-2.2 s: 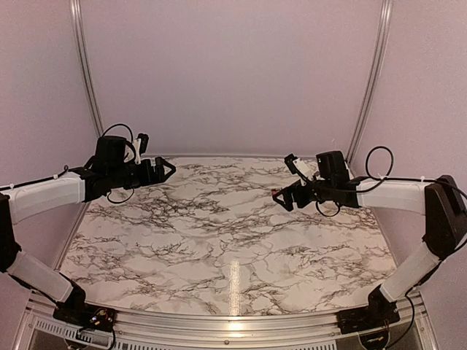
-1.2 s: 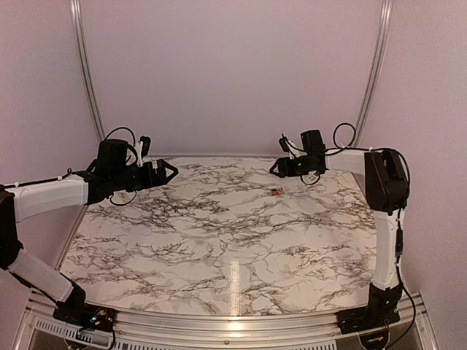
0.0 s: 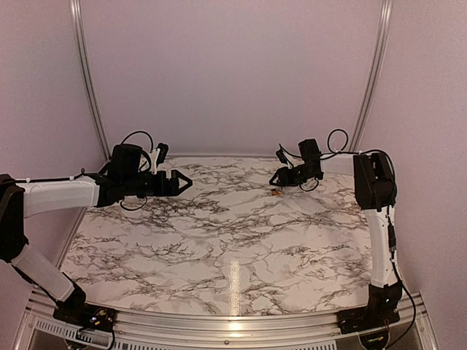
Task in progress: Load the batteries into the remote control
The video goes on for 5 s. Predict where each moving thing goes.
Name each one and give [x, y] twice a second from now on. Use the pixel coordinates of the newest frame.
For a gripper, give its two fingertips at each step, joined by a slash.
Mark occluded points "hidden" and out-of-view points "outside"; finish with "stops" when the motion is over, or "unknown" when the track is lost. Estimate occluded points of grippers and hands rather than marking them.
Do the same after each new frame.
orange battery: [277, 193] [277, 193] [277, 193] [277, 193] [278, 194] [271, 199] [256, 214] [253, 225] [249, 229] [235, 240] [232, 248]
orange battery: [277, 190] [277, 190] [277, 190] [277, 191] [278, 192] [272, 197] [255, 210] [245, 216] [241, 217] hidden hidden
right gripper: [269, 183]/[273, 180] [269, 188]/[273, 184] [271, 192]/[274, 188] [273, 195]/[275, 190] [273, 196]/[275, 192] [267, 201]/[268, 197] [251, 216]/[252, 212] [248, 228]/[249, 224] [244, 232]/[245, 228] [229, 243]/[230, 239] [233, 242]/[235, 238]

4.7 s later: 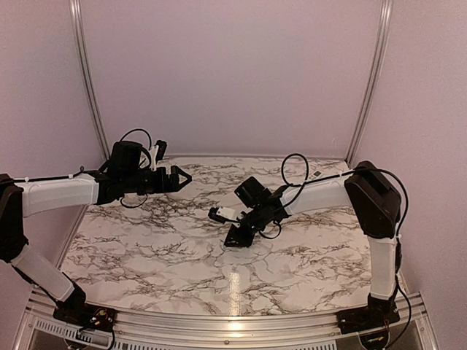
orange battery: [231, 243] [233, 254] [233, 260] [232, 264] stops
white remote control: [311, 179] [311, 179] [311, 179] [311, 179] [311, 179] hidden [311, 179] [311, 179] [310, 179] [294, 180] [265, 140]
left gripper: [192, 179]/[190, 176] [190, 180]/[189, 178] [185, 186]/[183, 184] [181, 186]/[180, 184] [171, 176]/[170, 174] [170, 172]/[168, 171] [167, 173]/[165, 171] [164, 172]/[162, 170] [162, 172]/[161, 171] [175, 179]/[173, 178] [203, 177]/[201, 175]
right gripper: [225, 246]/[226, 242] [241, 239]/[244, 235] [232, 266]/[236, 261] [230, 266]/[234, 261] [242, 231]/[245, 227] [276, 198]/[276, 188] [294, 185]/[300, 178] [292, 183]/[313, 182] [300, 184]/[311, 181] [290, 182]/[294, 180] [263, 144]/[267, 142]

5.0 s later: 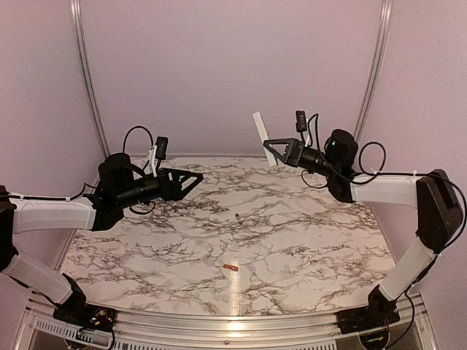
white remote control: [265, 139] [242, 142] [238, 141] [236, 141] [237, 139] [237, 144] [226, 162] [225, 177] [236, 188] [241, 193] [245, 193]
white battery cover: hidden hidden hidden hidden hidden [236, 162] [222, 177] [218, 190] [225, 199] [229, 203] [232, 202]
left gripper: [203, 177]/[201, 175] [229, 168]/[222, 161] [239, 168]/[230, 160] [247, 170]/[236, 162] [249, 167]/[238, 159] [249, 173]/[244, 169] [231, 188]/[226, 185] [224, 201]/[220, 197] [228, 210]/[223, 206] [229, 215]/[222, 210] [227, 208]/[212, 203]
right gripper: [263, 144]/[266, 141] [241, 148]/[245, 145] [237, 148]/[241, 144] [236, 147]/[240, 144] [236, 146]/[241, 142] [236, 150]/[243, 143] [245, 149]/[256, 140] [244, 170]/[253, 164] [242, 179]/[248, 172] [243, 183]/[248, 177] [253, 183]/[257, 178]

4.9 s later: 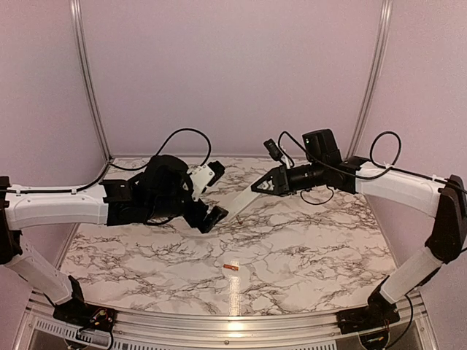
white remote control: [244, 199] [248, 170] [245, 167] [242, 174] [239, 187] [237, 216] [236, 228] [236, 231] [236, 233] [237, 234] [240, 233]
white battery cover: [232, 209] [232, 176] [228, 173] [225, 179] [221, 190] [220, 214] [219, 225] [219, 227] [219, 228] [219, 228] [215, 225]
left gripper: [228, 212]/[212, 209] [224, 191]/[213, 182] [228, 183]/[223, 180] [228, 183]/[225, 180] [228, 188]/[226, 186] [224, 214]/[223, 210] [221, 224]/[220, 220] [221, 227]/[220, 222] [221, 229]/[220, 224] [220, 228]/[220, 224] [217, 224]/[216, 221]
right gripper: [251, 188]/[255, 183] [261, 162]/[264, 159] [260, 160]/[264, 157] [258, 163]/[261, 156] [255, 173]/[260, 158] [240, 227]/[254, 197] [235, 243]/[250, 218] [239, 245]/[250, 226] [239, 249]/[248, 232] [241, 250]/[248, 235] [244, 250]/[250, 236]

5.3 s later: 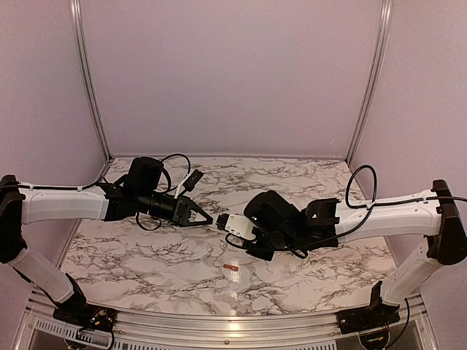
white remote control: [242, 233] [254, 227] [249, 227] [250, 233] [259, 241] [251, 256] [248, 258] [242, 244] [231, 207] [224, 181] [226, 182]
white battery cover: [211, 222] [194, 217] [188, 238] [188, 246] [188, 246] [188, 246] hidden hidden [188, 246] stops
left gripper: [213, 222]/[212, 219] [198, 217]/[197, 214] [192, 237]/[191, 234] [189, 235]/[188, 231] [191, 226]/[190, 221] [210, 238]/[209, 227] [222, 258]/[221, 248] [220, 247]/[218, 243] [212, 216]/[210, 213] [205, 196]/[203, 193] [208, 198]/[206, 194]
right gripper: [246, 250]/[251, 236] [253, 242]/[258, 230] [250, 239]/[255, 229] [249, 246]/[256, 235] [258, 255]/[264, 244] [253, 268]/[259, 257] [250, 268]/[256, 256] [254, 252]/[268, 237] [268, 206]/[299, 191] [259, 177]/[278, 162] [244, 176]/[252, 169]

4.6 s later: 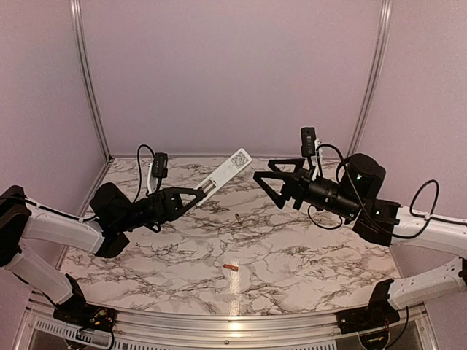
white remote control: [223, 178] [227, 183] [229, 187] [239, 183] [266, 193] [276, 195] [282, 198] [287, 201] [287, 202] [284, 206] [280, 213]
left gripper: [204, 194]/[202, 190] [209, 199]/[207, 195] [213, 203]/[210, 199] [207, 196]/[205, 192] [191, 186]/[189, 183] [212, 229]/[210, 226] [223, 233]/[221, 230] [229, 240]/[229, 237] [222, 261]/[223, 256] [217, 271]/[220, 265] [220, 276]/[224, 269]
right gripper: [254, 175]/[269, 163] [240, 176]/[246, 171] [238, 172]/[242, 169] [247, 169]/[250, 167] [268, 181]/[271, 179] [277, 182]/[280, 179] [284, 185]/[287, 182] [289, 188]/[292, 185] [288, 189]/[291, 186] [286, 193]/[289, 190] [282, 200]/[285, 198]

